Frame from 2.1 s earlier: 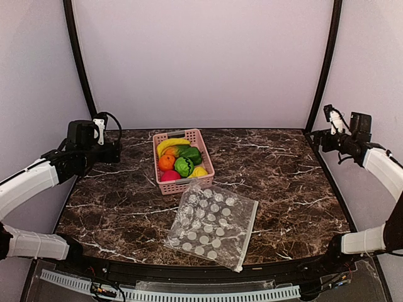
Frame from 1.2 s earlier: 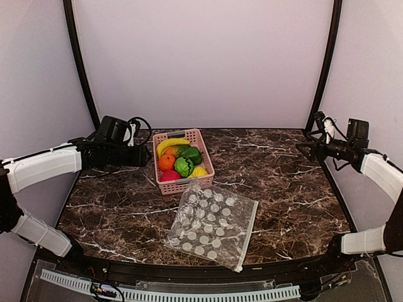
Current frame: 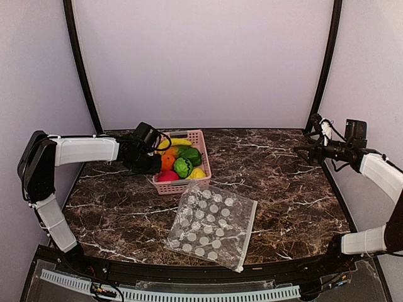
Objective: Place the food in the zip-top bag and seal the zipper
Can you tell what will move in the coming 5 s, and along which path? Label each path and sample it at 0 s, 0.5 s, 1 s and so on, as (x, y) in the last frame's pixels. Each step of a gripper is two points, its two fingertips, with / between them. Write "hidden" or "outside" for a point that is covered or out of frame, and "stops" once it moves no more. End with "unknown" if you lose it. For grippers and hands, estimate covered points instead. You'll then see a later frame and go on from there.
pink plastic basket: (181, 162) (164, 170) (148, 180) (149, 184) (152, 186) stops
clear zip-top bag with white dots: (212, 225) (211, 234) (212, 242) (213, 246) (214, 249) (214, 249) (217, 249) (243, 241) (245, 211) (229, 187) (226, 183)
green striped toy watermelon: (183, 167) (165, 178) (149, 189) (149, 193) (152, 196) (152, 196) (152, 196) (152, 196) hidden (152, 196) (152, 196)
yellow toy pear: (196, 175) (179, 186) (163, 198) (162, 203) (164, 206) (164, 206) hidden (164, 206) hidden (164, 206) (164, 206)
green toy bell pepper: (191, 157) (176, 166) (162, 177) (163, 181) (166, 184) stops
yellow toy banana: (173, 144) (163, 151) (152, 159) (155, 163) (159, 164) (159, 164) (159, 164) (159, 164) (159, 164) hidden hidden
green and orange toy mango: (176, 152) (164, 160) (152, 170) (155, 173) (159, 174) (159, 174) (159, 174) (159, 174) (159, 174) hidden hidden
toy orange: (166, 162) (150, 171) (134, 181) (136, 184) (140, 185) (140, 185) (140, 185) (140, 185) (140, 185) hidden hidden
red toy apple: (168, 178) (149, 187) (131, 198) (131, 202) (133, 203) (133, 203) (133, 203) hidden hidden (133, 203) (133, 203)
robot's left gripper: (155, 170)/(157, 170) (139, 171)/(140, 171) (119, 188)/(120, 188) (118, 193)/(119, 194) (111, 185)/(127, 186) (144, 215)/(160, 221) (167, 242)/(180, 245) (211, 232)/(211, 232) (205, 184)/(206, 184) (192, 157)/(192, 157) (197, 154)/(197, 154)
robot's right gripper: (295, 149)/(305, 137) (294, 149)/(304, 137) (294, 149)/(304, 137) (293, 150)/(303, 137) (292, 151)/(301, 139) (293, 157)/(302, 145) (292, 160)/(301, 148) (294, 162)/(304, 151) (301, 149)/(307, 143) (295, 163)/(295, 157) (288, 160)/(287, 156)

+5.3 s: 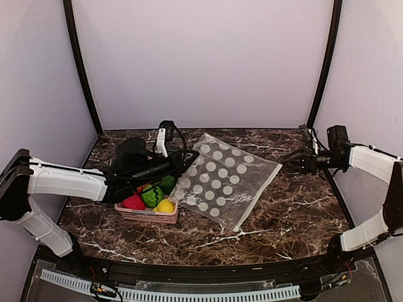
clear zip-top bag with white dots: (224, 181) (219, 177) (221, 170) (234, 167) (254, 159) (260, 159) (267, 156) (269, 155) (260, 149) (237, 138) (226, 155)
robot's left gripper: (197, 153)/(198, 153) (197, 148)/(197, 148) (198, 144)/(200, 144) (212, 120)/(230, 129) (249, 169)/(266, 188) (252, 170)/(266, 184) (253, 169)/(264, 180) (263, 171)/(265, 173) (245, 167)/(245, 168) (230, 149)/(230, 149) (230, 148)/(230, 148)
robot's right gripper: (284, 164)/(283, 159) (273, 174)/(272, 169) (265, 167)/(264, 166) (268, 158)/(268, 158) (275, 146)/(275, 146) (278, 148)/(278, 148) (279, 147)/(280, 147) (279, 147)/(279, 148) (277, 126)/(281, 133) (253, 138)/(259, 136) (230, 153)/(237, 147)

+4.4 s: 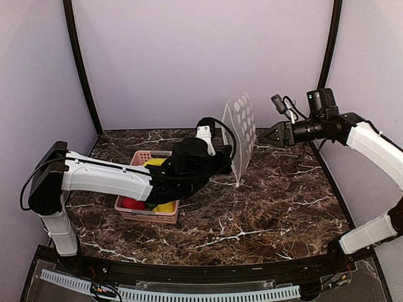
clear zip-top bag with white dots: (240, 134) (226, 154) (228, 155) (245, 136) (264, 123) (260, 153) (255, 162) (253, 162) (254, 158) stops
green striped toy watermelon: (152, 196) hidden hidden hidden (152, 196) (152, 196) (152, 196) (152, 196) (152, 196) (152, 195) (154, 186)
robot's left gripper: (230, 147)/(230, 147) (230, 148)/(230, 148) (229, 151)/(229, 151) (229, 153)/(231, 153) (191, 143)/(218, 145) (154, 158)/(182, 165) (139, 150)/(167, 162) (137, 174)/(161, 183) (140, 188)/(161, 195) (143, 193)/(162, 198) (144, 184)/(163, 188)
robot's right gripper: (258, 139)/(264, 137) (232, 153)/(239, 146) (232, 147)/(237, 143) (236, 136)/(236, 136) (260, 122)/(260, 122) (246, 158)/(246, 158) (255, 157)/(255, 157) (264, 149)/(264, 149) (261, 155)/(261, 155) (260, 157)/(261, 157) (257, 155)/(257, 154)

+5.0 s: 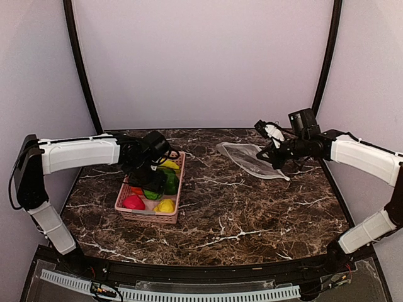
clear zip-top bag with white dots: (253, 160) (245, 142) (244, 132) (236, 145) (231, 152) (235, 152) (244, 154) (238, 158) (232, 162) (243, 141) (249, 144)
green striped toy watermelon: (153, 188) (172, 156) (207, 140) (217, 143) (221, 145) (218, 147) (219, 150) (226, 160) (233, 171) (239, 154) (251, 155)
robot's left gripper: (144, 186)/(163, 190) (160, 155)/(179, 156) (196, 140)/(212, 141) (208, 142)/(223, 139) (213, 147)/(228, 145) (205, 151)/(221, 146) (210, 153)/(225, 147) (209, 147)/(226, 140) (210, 143)/(228, 137) (173, 141)/(196, 139) (149, 171)/(174, 176)
robot's right gripper: (258, 156)/(258, 156) (253, 137)/(253, 136) (251, 124)/(252, 123) (234, 142)/(234, 142) (230, 145)/(231, 145) (230, 145)/(230, 145) (226, 145)/(226, 145) (227, 145)/(227, 145) (231, 143)/(231, 143) (248, 127)/(249, 127) (242, 144)/(242, 144)

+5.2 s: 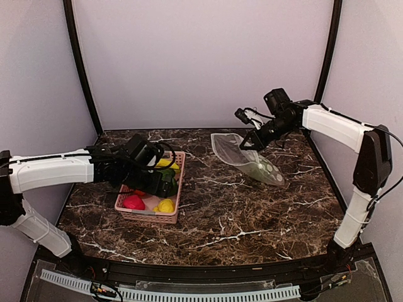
clear zip-top bag with white dots: (246, 160) (242, 160) (236, 162) (236, 163) (236, 164) (236, 164) (235, 163) (233, 162) (234, 164) stops
green striped toy watermelon: (256, 169) (254, 169) (243, 172) (243, 172) (243, 172) (243, 172) (241, 172) (237, 173) (236, 175) (237, 176) (247, 179)
yellow toy pear: (164, 206) (164, 206) hidden (162, 207) (161, 208) (158, 199) (171, 177) (205, 135) (227, 133) (226, 147) (227, 166)
robot's left gripper: (148, 182)/(172, 189) (150, 201)/(172, 208) (151, 202)/(172, 209) (153, 203)/(175, 210) (158, 204)/(173, 208) (154, 194)/(168, 198) (163, 172)/(176, 173) (199, 129)/(207, 125) (226, 129)/(233, 124) (220, 142)/(229, 139) (212, 144)/(227, 141)
robot's right gripper: (241, 148)/(241, 148) (238, 152)/(238, 152) (238, 154)/(238, 153) (238, 155)/(239, 155) (239, 156)/(239, 156) (239, 156)/(239, 156) (239, 156)/(239, 156) (236, 150)/(236, 150) stops

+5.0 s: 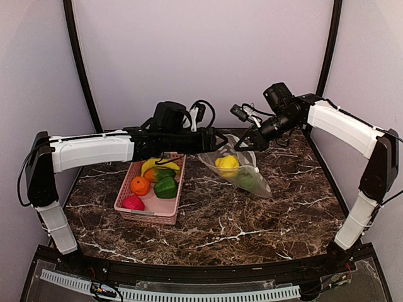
clear zip-top bag with white dots: (234, 165) (235, 168) (247, 148) (243, 155) (241, 157) (241, 160) stops
green striped toy watermelon: (247, 179) (241, 185) (247, 170) (254, 170) (254, 171) (253, 172) stops
yellow toy pear: (227, 166) (222, 177) (229, 159) (237, 161) (238, 161) (239, 162) (238, 162) stops
green toy bell pepper: (166, 187) (166, 187) (166, 187) (166, 187) (166, 187) (166, 187) (166, 187) (166, 187) (164, 186) (163, 169) (192, 140)
robot's left gripper: (212, 144)/(227, 142) (222, 136)/(238, 135) (177, 137)/(196, 139) (145, 170)/(168, 176) (152, 173)/(169, 181) (156, 174)/(172, 182) (160, 179)/(175, 188) (162, 182)/(176, 189) (162, 183)/(174, 189) (153, 161)/(167, 166) (193, 131)/(205, 134)
robot's right gripper: (235, 149)/(235, 149) (236, 149)/(236, 149) (255, 127)/(255, 127) (247, 139)/(247, 139) (243, 145)/(243, 145) (243, 150)/(243, 150) (240, 152)/(241, 151) (239, 152)/(239, 152) (238, 153)/(238, 153) (240, 152)/(240, 151) (239, 149)/(239, 148)

